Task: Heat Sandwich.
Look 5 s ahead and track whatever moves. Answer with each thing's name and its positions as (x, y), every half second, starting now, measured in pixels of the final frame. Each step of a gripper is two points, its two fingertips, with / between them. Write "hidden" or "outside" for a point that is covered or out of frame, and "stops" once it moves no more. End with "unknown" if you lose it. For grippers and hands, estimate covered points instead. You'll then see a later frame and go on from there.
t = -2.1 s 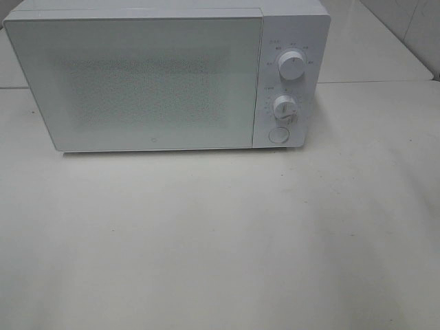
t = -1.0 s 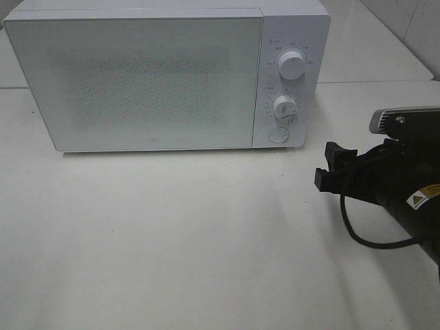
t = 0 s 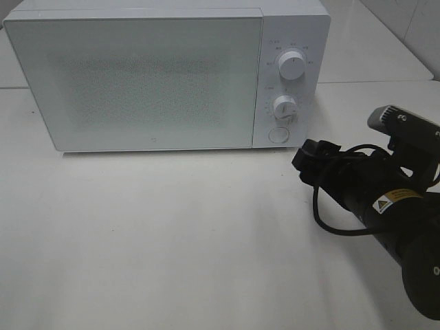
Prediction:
white microwave door: (141, 84) (141, 84) (141, 84) (141, 84) (141, 84) (141, 84) (141, 84) (141, 84) (141, 84) (141, 84) (118, 121)
black robot gripper: (307, 143)/(348, 165) (318, 138)/(335, 174) (325, 141)/(327, 176) (323, 155)/(325, 167) (309, 156)/(310, 162) (289, 149)/(290, 155) (281, 138)/(281, 143) (276, 135)/(277, 141) (276, 131)/(277, 136) stops

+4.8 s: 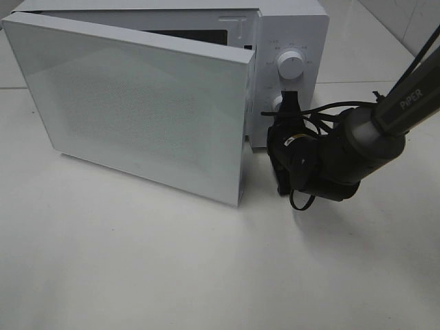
white microwave door: (135, 107) (92, 144) (74, 157) (67, 161) stops
black robot gripper: (274, 131)/(275, 136) (274, 131)/(275, 136) (274, 131)/(275, 136) (276, 130)/(276, 136) (271, 142)/(272, 147) (258, 167)/(260, 171) (255, 185)/(258, 187) (257, 196)/(260, 194) (259, 192)/(262, 188) (266, 190)/(268, 160) (257, 183)/(259, 126)

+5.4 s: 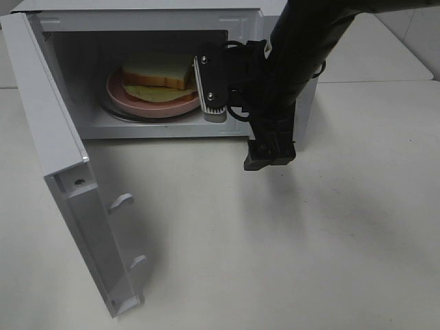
pink plate with sandwich: (160, 87) (160, 87) (160, 87) (160, 87) (160, 87) (161, 88) (165, 90) (169, 92) (169, 101) (164, 98) (167, 106)
black robot gripper: (245, 167)/(247, 110) (208, 141)/(209, 91) (186, 141)/(187, 90) (169, 134)/(171, 87) (164, 134)/(166, 95) (165, 118)/(166, 109) (173, 119)/(173, 110) (180, 120)/(181, 111) (195, 126)/(195, 118) (198, 118)/(199, 110) (208, 124)/(209, 115)

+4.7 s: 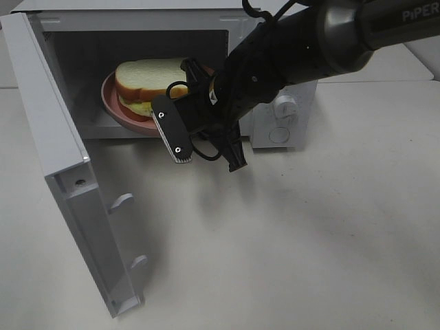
pink plate with sandwich: (162, 98) (171, 110) (190, 122) (216, 123) (241, 124) (274, 127) (312, 139) (352, 137) (401, 134) (431, 136) (439, 137)
black robot gripper: (199, 118)/(201, 110) (214, 127)/(215, 119) (239, 137)/(241, 128) (269, 138)/(271, 129) (300, 140)/(301, 130) (342, 142)/(343, 132) (383, 153)/(385, 143) (421, 154)/(422, 143) (437, 155)/(438, 145) outside outside

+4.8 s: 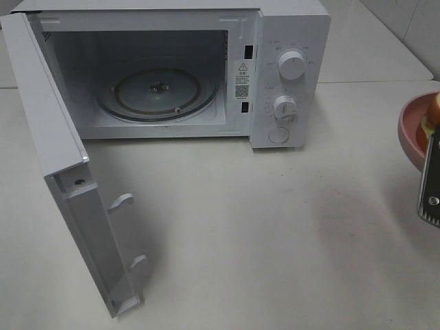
pink plate with sandwich: (439, 138) (439, 136) (439, 134) (439, 144) (439, 154) (439, 160) (438, 171) (438, 184) (437, 194) (436, 199) (436, 199)
black robot gripper: outside outside (432, 157)/(432, 148) (422, 166)/(423, 158) (414, 174)/(415, 166) (412, 175)/(414, 167) (404, 186)/(407, 178) (396, 199)/(399, 191) (390, 209)/(394, 202) (388, 216)/(395, 206) (381, 225)/(406, 199)

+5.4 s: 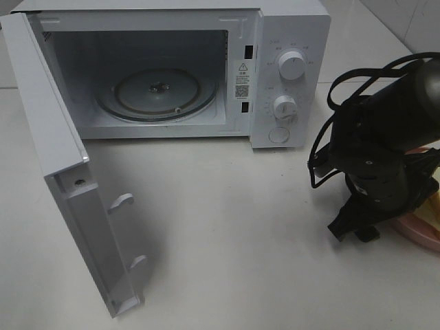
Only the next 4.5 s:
black robot gripper: (371, 238)/(425, 188) (373, 203)/(425, 162) (393, 173)/(433, 139) outside outside outside outside outside outside outside

